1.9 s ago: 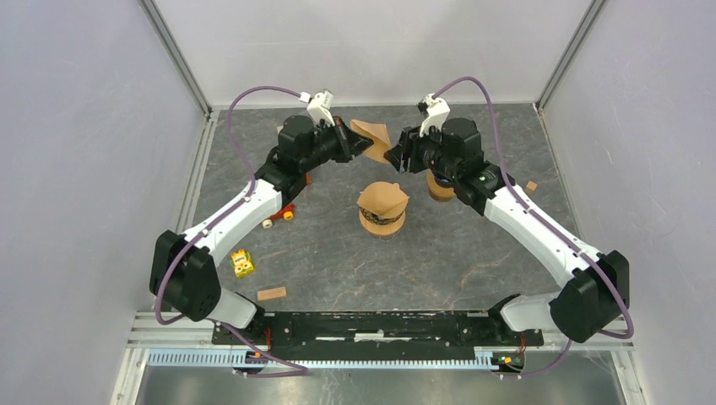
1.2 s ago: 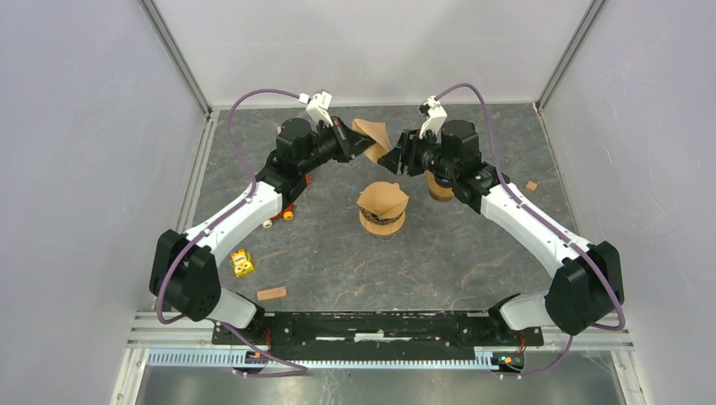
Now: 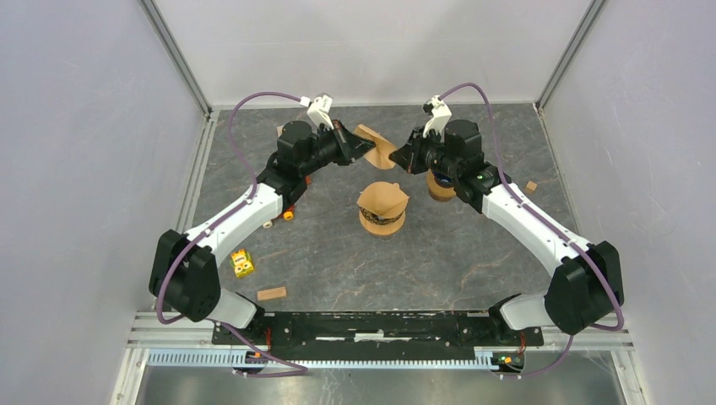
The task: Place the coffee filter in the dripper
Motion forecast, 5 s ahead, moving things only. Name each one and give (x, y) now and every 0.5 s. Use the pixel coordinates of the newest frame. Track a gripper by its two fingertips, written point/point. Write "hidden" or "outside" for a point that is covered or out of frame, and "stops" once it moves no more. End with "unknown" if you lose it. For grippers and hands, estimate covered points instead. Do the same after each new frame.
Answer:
brown paper coffee filter: (377, 147) (375, 148) (373, 148) (375, 149) (376, 150) (375, 150) (376, 150) (377, 153) (378, 159) (375, 163) (374, 165)
robot's left gripper: (374, 143)/(374, 143) (375, 144)/(375, 144) (374, 144)/(374, 144) (373, 144)/(373, 144) (373, 145)/(373, 145) (368, 147)/(372, 148) (355, 147)/(371, 152) (348, 124)/(368, 148) (361, 134)/(370, 158) (367, 146)/(370, 156) (368, 157)/(368, 157)

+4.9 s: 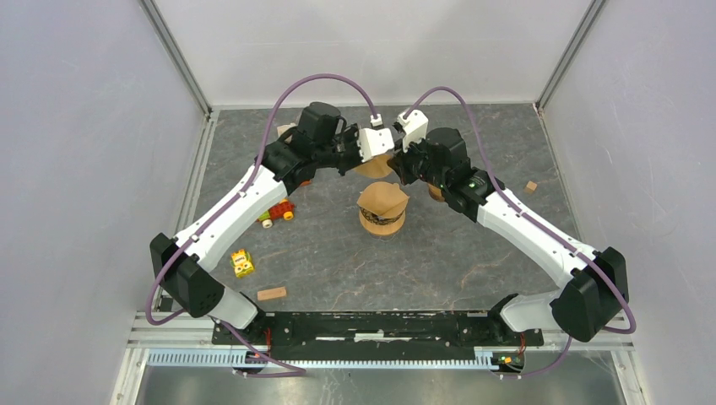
brown paper coffee filter: (374, 164) (375, 168) (376, 166) (377, 166) (378, 166) (378, 166) (379, 166) (380, 168) (384, 168) (412, 160) (440, 152)
robot's left gripper: (369, 153)/(369, 155) (365, 161)/(365, 161) (367, 160)/(367, 160) (369, 160)/(369, 160) (371, 160)/(371, 160) (371, 161)/(371, 161) (372, 162)/(372, 162) (372, 161)/(372, 161) (373, 159)/(376, 164) (374, 136)/(391, 166) (383, 138)/(398, 168)
robot's right gripper: (389, 161)/(389, 161) (383, 164)/(398, 154) (388, 160)/(405, 152) (386, 160)/(398, 155) (389, 158)/(392, 157) (389, 159)/(393, 157) (385, 162)/(389, 159) (387, 161)/(387, 161) (391, 161)/(391, 161) (411, 158)/(411, 158) (458, 145)/(458, 145)

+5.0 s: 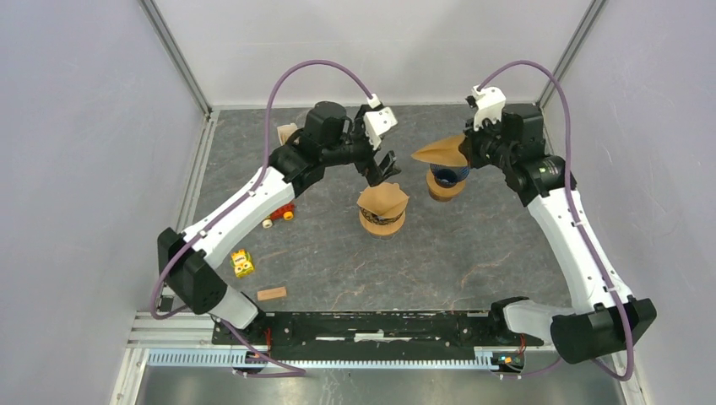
brown paper coffee filter: (443, 151) (453, 163) stops
robot's left gripper: (385, 139)/(400, 169) (414, 137)/(432, 162) (429, 139)/(447, 163) (430, 139)/(449, 162) (432, 140)/(450, 162) (433, 138)/(452, 161) (436, 138)/(455, 159) (436, 143)/(453, 163) (432, 140)/(450, 159) (431, 146)/(448, 164) (430, 148)/(447, 166)
robot's right gripper: (461, 146)/(461, 146) (467, 161)/(467, 161) (464, 163)/(465, 163) (461, 165)/(468, 163) (463, 161)/(482, 153) (466, 162)/(490, 138) (459, 185)/(473, 154) (446, 196)/(455, 166) (441, 206)/(447, 178) stops

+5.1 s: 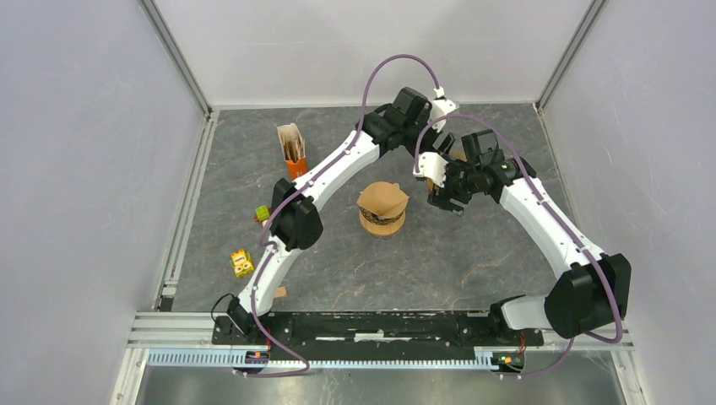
robot's left gripper: (429, 149)/(447, 167) (430, 144)/(447, 163) (432, 143)/(449, 162) (433, 138)/(450, 158) (432, 128)/(450, 148) (402, 102)/(423, 120) (382, 111)/(404, 127) (380, 116)/(402, 132) (376, 122)/(398, 137) (372, 119)/(394, 135) (370, 118)/(392, 135)
robot's right gripper: (440, 207)/(445, 180) (440, 204)/(445, 177) (442, 203)/(447, 176) (445, 198)/(452, 170) (445, 193)/(453, 164) (439, 190)/(446, 160) (439, 196)/(445, 168) (438, 204)/(443, 176) (437, 204)/(442, 176) (436, 205)/(442, 178) (435, 191)/(442, 162)

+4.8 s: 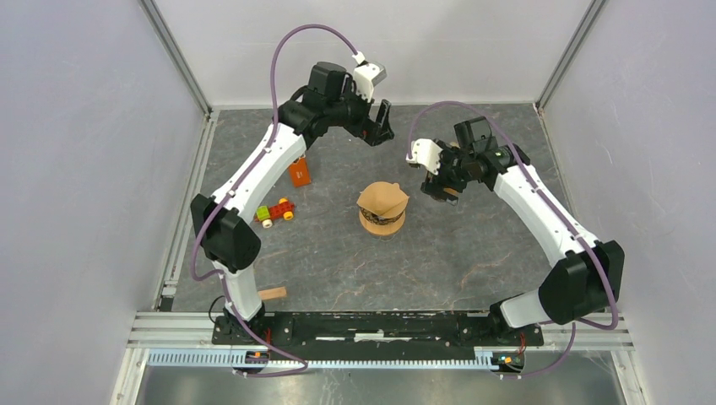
robot's left gripper: (371, 119)/(393, 135) (370, 120)/(392, 136) (370, 123)/(392, 139) (370, 124)/(392, 140) (369, 129)/(391, 145) (370, 129)/(392, 145) (383, 131)/(403, 145) (415, 139)/(435, 155) (420, 146)/(440, 159) (419, 146)/(438, 159) (417, 150)/(436, 164)
robot's right gripper: (435, 196)/(442, 168) (436, 192)/(443, 164) (438, 194)/(447, 164) (442, 192)/(451, 162) (442, 208)/(449, 179) (439, 190)/(449, 159) (448, 191)/(460, 159) (475, 157)/(503, 134) (474, 161)/(495, 148) (470, 166)/(484, 157) (465, 167)/(481, 157)

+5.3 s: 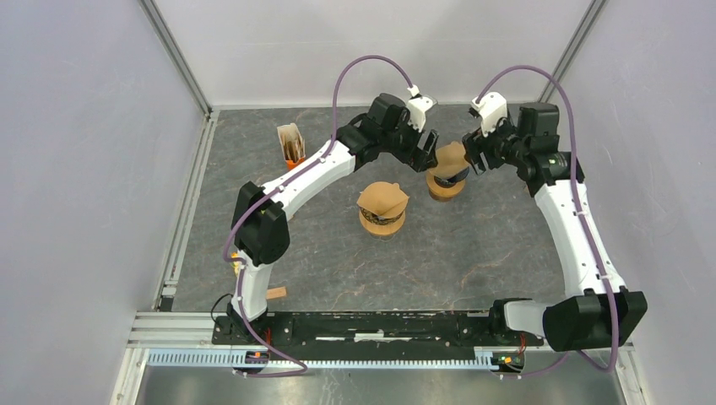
robot's left gripper: (417, 148)/(436, 163) (418, 143)/(438, 159) (419, 142)/(439, 158) (420, 142)/(440, 158) (419, 143)/(439, 159) (418, 143)/(438, 161) (415, 142)/(436, 160) (404, 130)/(426, 148) (399, 131)/(422, 149) (392, 127)/(415, 144) (361, 115)/(386, 130)
robot's right gripper: (466, 156)/(487, 139) (460, 176)/(475, 147) (440, 189)/(446, 157) (440, 206)/(443, 179) (438, 208)/(440, 183) (437, 206)/(440, 181) (437, 207)/(440, 181) (437, 205)/(441, 177) (438, 197)/(443, 167) (441, 193)/(447, 162) (447, 162)/(464, 130)

